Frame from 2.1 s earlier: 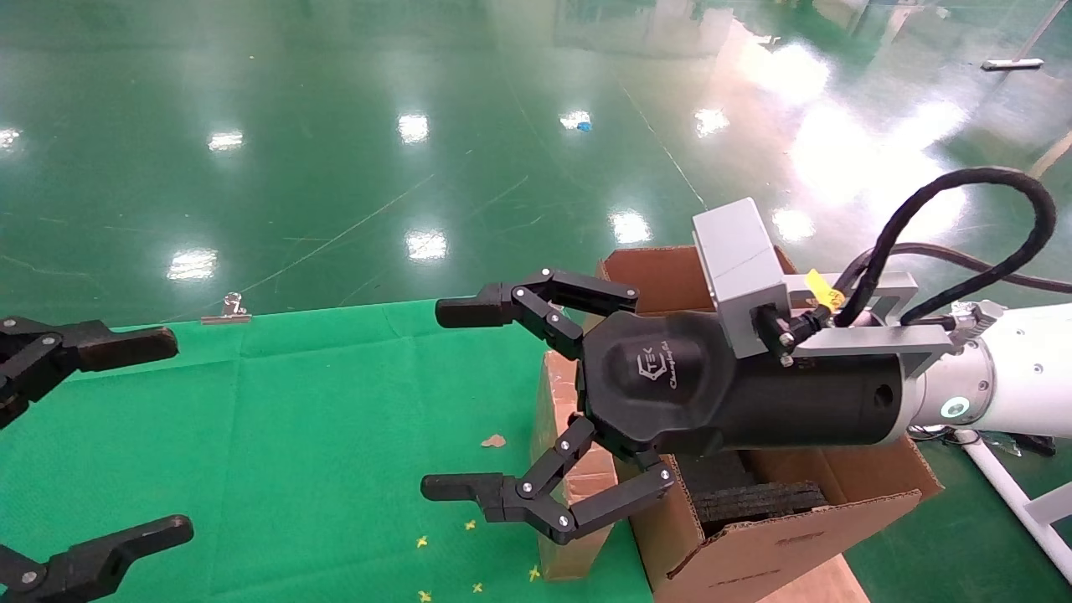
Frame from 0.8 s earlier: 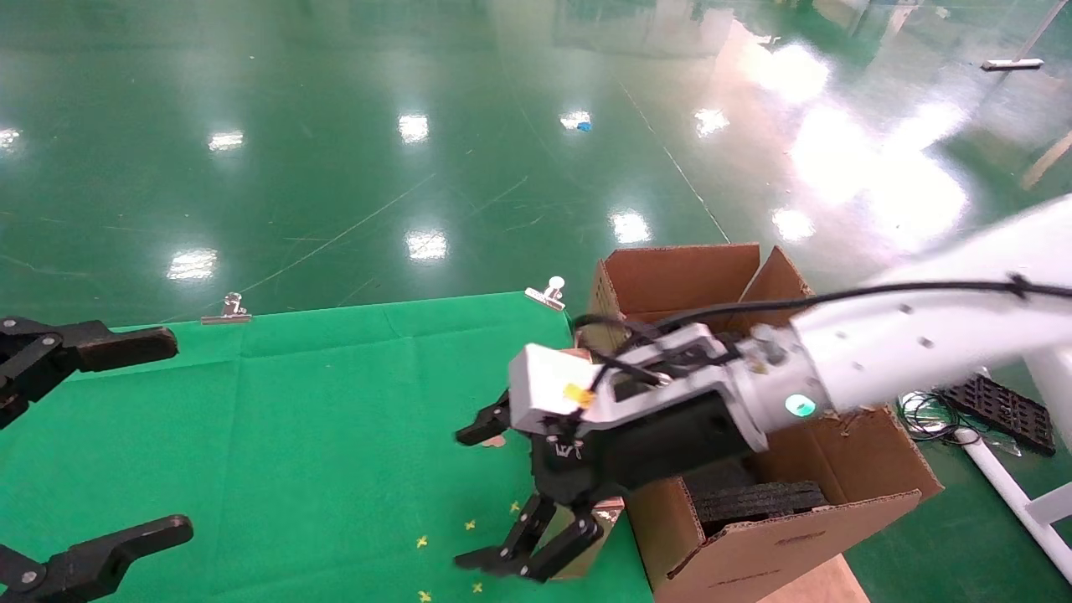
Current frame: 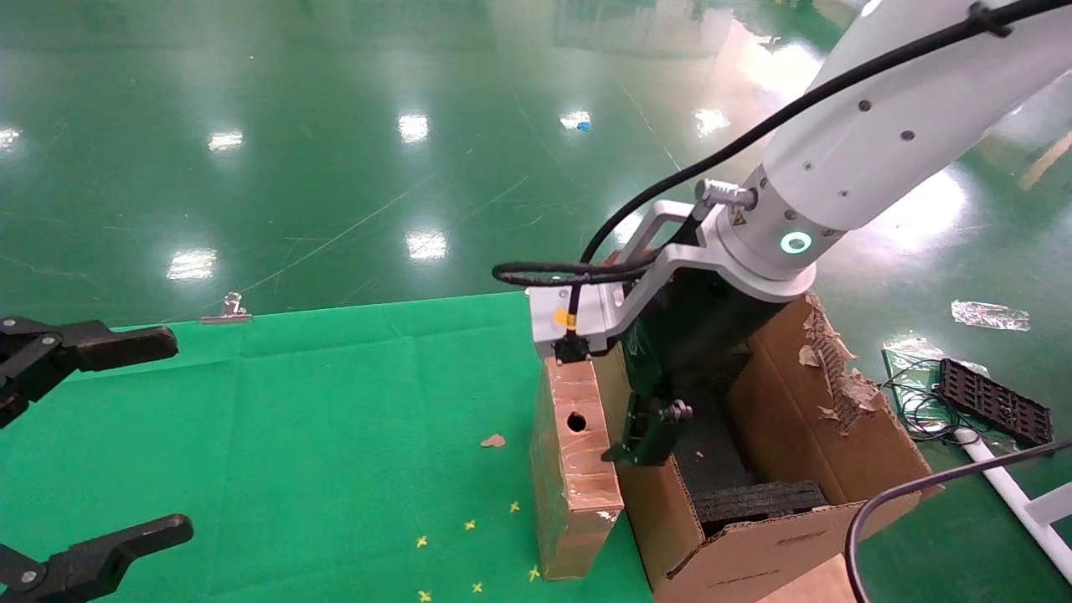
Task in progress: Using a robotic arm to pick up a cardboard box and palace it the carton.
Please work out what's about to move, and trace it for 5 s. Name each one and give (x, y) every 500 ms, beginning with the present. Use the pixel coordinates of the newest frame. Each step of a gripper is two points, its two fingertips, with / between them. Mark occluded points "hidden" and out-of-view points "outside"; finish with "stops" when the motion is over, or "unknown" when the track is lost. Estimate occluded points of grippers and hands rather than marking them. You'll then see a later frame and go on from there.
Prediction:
small brown cardboard box: (573, 464) (573, 464) (571, 462) (570, 459) (569, 459) (569, 459) (576, 459) (583, 459) (531, 293) (717, 146) (807, 340)
robot's left gripper: outside/(38, 424) outside/(38, 424) outside/(38, 424) outside/(38, 424) outside/(38, 424) outside/(38, 424) outside/(40, 425) (63, 588)/(56, 434) (87, 538)/(82, 462) (93, 507)/(92, 487) (93, 502)/(92, 492)
robot's right gripper: (583, 470)/(569, 387) (605, 498)/(589, 417) (604, 491)/(594, 412) (586, 455)/(616, 393) (558, 468)/(608, 429) (549, 474)/(600, 440) (563, 487)/(610, 452) (579, 491)/(614, 463) (566, 352)/(581, 339) (714, 210)/(725, 204) (814, 334)/(826, 331)

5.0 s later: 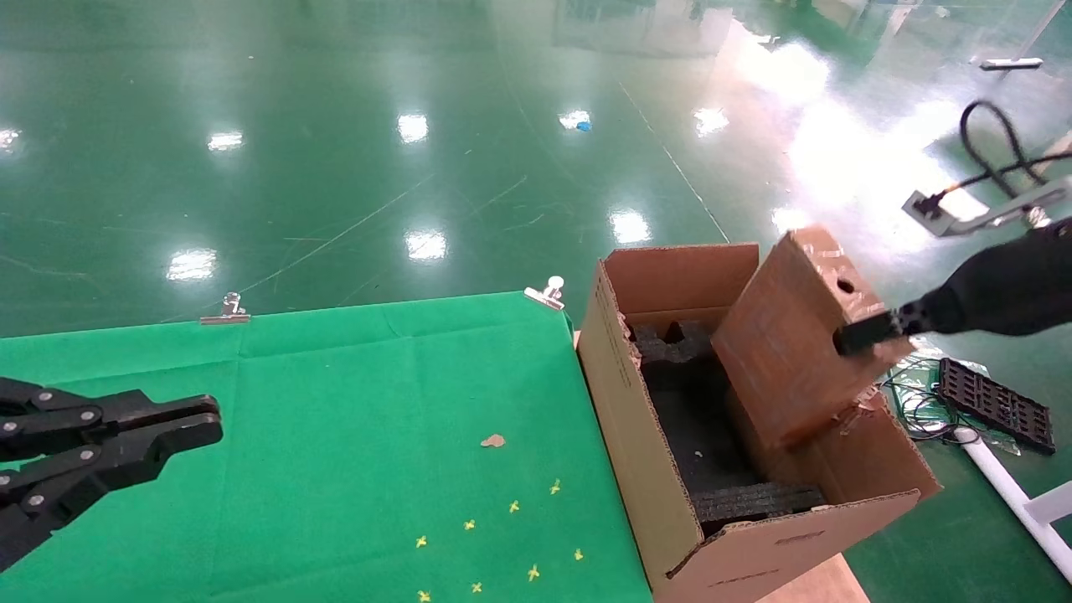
small brown cardboard box: (807, 340) (817, 389) (807, 405) (791, 419) (775, 432) (769, 420) (764, 441) (757, 438) (751, 436) stops
robot's left gripper: (93, 502)/(92, 492) (92, 518)/(89, 477) (78, 561)/(72, 448) outside/(46, 428) outside/(38, 424) stops
robot's right gripper: (814, 334)/(826, 331) (840, 388)/(853, 386) (826, 417)/(838, 415) (795, 443)/(805, 441) (777, 454)/(787, 452) (771, 440)/(784, 437) (768, 410)/(799, 405) (758, 287)/(804, 278) (729, 221)/(776, 204) (615, 261)/(652, 231) (526, 313)/(554, 262)

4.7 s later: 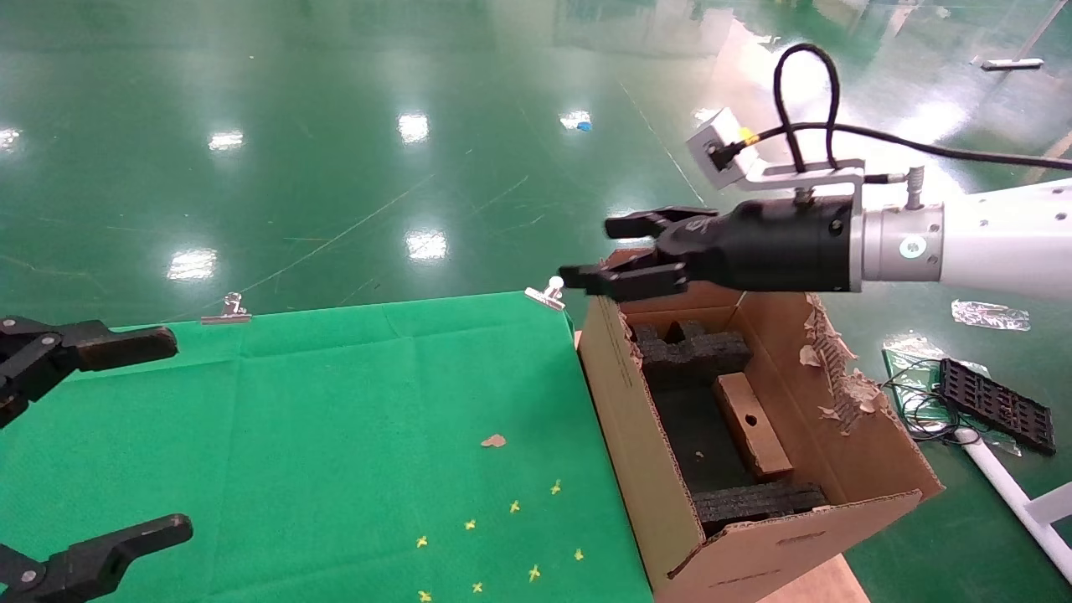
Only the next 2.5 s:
robot's right gripper: (576, 280)/(609, 243) (498, 341)/(522, 277) (453, 439)/(464, 327) (446, 510)/(448, 364) (446, 496)/(450, 356) (447, 492)/(451, 354)

